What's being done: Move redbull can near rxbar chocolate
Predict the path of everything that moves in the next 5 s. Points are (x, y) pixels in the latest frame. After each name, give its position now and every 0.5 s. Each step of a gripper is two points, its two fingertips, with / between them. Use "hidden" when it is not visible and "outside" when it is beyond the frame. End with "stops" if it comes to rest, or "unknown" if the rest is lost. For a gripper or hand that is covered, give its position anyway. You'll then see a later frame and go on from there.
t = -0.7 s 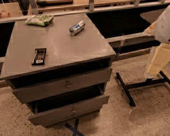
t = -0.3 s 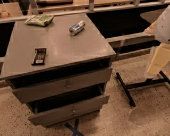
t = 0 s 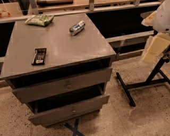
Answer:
robot gripper with yellow fingers: (143, 63)/(142, 23) (127, 52)/(132, 17) (113, 46)/(124, 16) (100, 41)/(117, 17) (87, 32)/(110, 14) (86, 32)/(109, 14) (78, 33)/(101, 14) (72, 33)/(95, 14) (67, 33)/(91, 16) (62, 32)/(88, 20) (59, 30)/(86, 22)

